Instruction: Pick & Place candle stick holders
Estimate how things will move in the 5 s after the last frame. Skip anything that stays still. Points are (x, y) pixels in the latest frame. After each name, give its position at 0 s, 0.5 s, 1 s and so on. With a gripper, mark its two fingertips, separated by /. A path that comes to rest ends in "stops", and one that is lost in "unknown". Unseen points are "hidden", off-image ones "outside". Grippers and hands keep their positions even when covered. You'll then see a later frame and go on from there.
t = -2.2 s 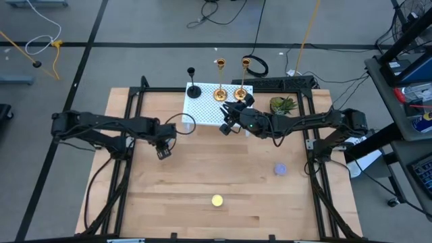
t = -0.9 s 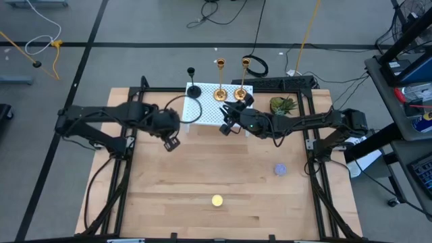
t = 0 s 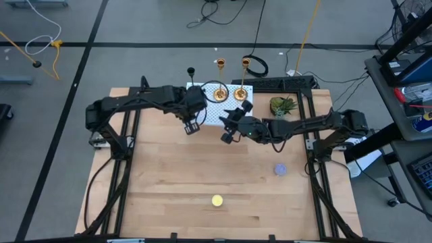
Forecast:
robot's left gripper: (191, 115)/(191, 115) (195, 112)/(195, 113) (194, 112)/(195, 113) (192, 110)/(193, 116) (185, 114)/(187, 121) (196, 140)/(196, 147) (211, 165)/(209, 172) (221, 189)/(219, 196) (221, 194)/(219, 201) (220, 186)/(220, 193) (219, 189)/(219, 196)
robot's right gripper: (220, 116)/(224, 110) (219, 123)/(222, 117) (219, 133)/(222, 127) (220, 143)/(222, 135) (228, 147)/(231, 139) (241, 156)/(244, 148) (239, 151)/(242, 143) (243, 157)/(245, 150) (240, 167)/(241, 159) (240, 171)/(240, 163) (240, 174)/(241, 165)

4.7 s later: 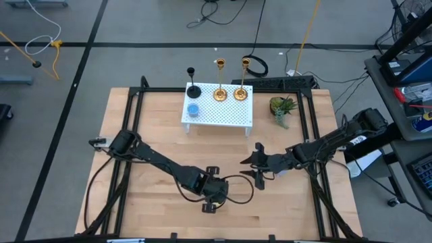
robot's left gripper: (220, 188)/(219, 195) (220, 188)/(219, 195) (219, 190)/(219, 195) (219, 190)/(219, 190) (215, 159)/(215, 159) (213, 111)/(213, 111) (215, 106)/(215, 107) (215, 104)/(215, 104) (213, 102)/(215, 104) (212, 98)/(215, 102) (205, 117)/(207, 123)
robot's right gripper: (240, 172)/(240, 163) (241, 174)/(241, 166) (240, 174)/(241, 166) (240, 174)/(241, 166) (248, 185)/(248, 177) (246, 177)/(247, 170) (246, 178)/(247, 170) (246, 178)/(247, 170) (246, 178)/(246, 170) (246, 178)/(246, 170) (248, 182)/(248, 174)

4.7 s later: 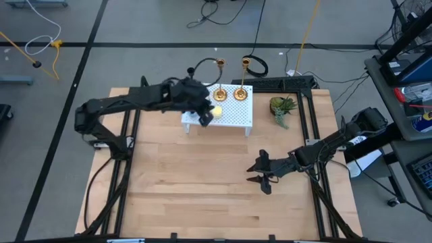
purple candle: hidden hidden hidden hidden hidden hidden hidden (242, 170) (241, 131) (241, 116) hidden
robot's left gripper: (211, 102)/(214, 106) (201, 132)/(202, 138) (192, 163)/(193, 169) (194, 181)/(194, 186) (203, 177)/(202, 182) (204, 175)/(202, 180) (200, 177)/(199, 182) (189, 172)/(187, 178) (188, 168)/(186, 174) stops
robot's right gripper: (247, 179)/(247, 171) (251, 183)/(249, 176) (265, 183)/(264, 175) (284, 179)/(286, 172) (279, 178)/(280, 172) (281, 175)/(282, 172) (275, 175)/(275, 175) (248, 176)/(248, 176) (238, 129)/(238, 129) (240, 119)/(240, 119) (238, 117)/(238, 117)

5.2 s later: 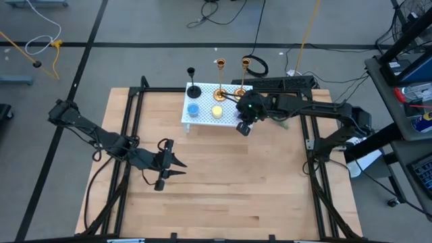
robot's left gripper: (187, 167)/(186, 173) (187, 167)/(186, 173) (187, 167)/(186, 173) (187, 167)/(186, 173) (167, 147)/(167, 153) (163, 144)/(163, 149) (161, 148)/(160, 153) (163, 150)/(162, 156) stops
robot's right gripper: (238, 117)/(238, 116) (239, 117)/(239, 115) (234, 115)/(236, 110) (247, 120)/(249, 115) (263, 144)/(263, 137) (276, 152)/(275, 146) (280, 154)/(279, 147) (278, 156)/(276, 150) stops

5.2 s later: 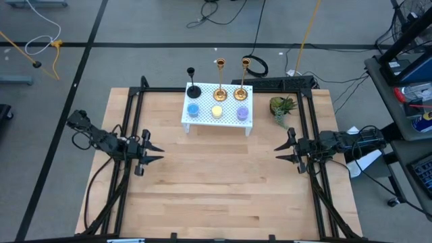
robot's right gripper: (278, 156)/(276, 150) (278, 156)/(276, 150) (278, 156)/(276, 150) (278, 156)/(276, 150) (278, 156)/(276, 150) (278, 165)/(275, 159) stops

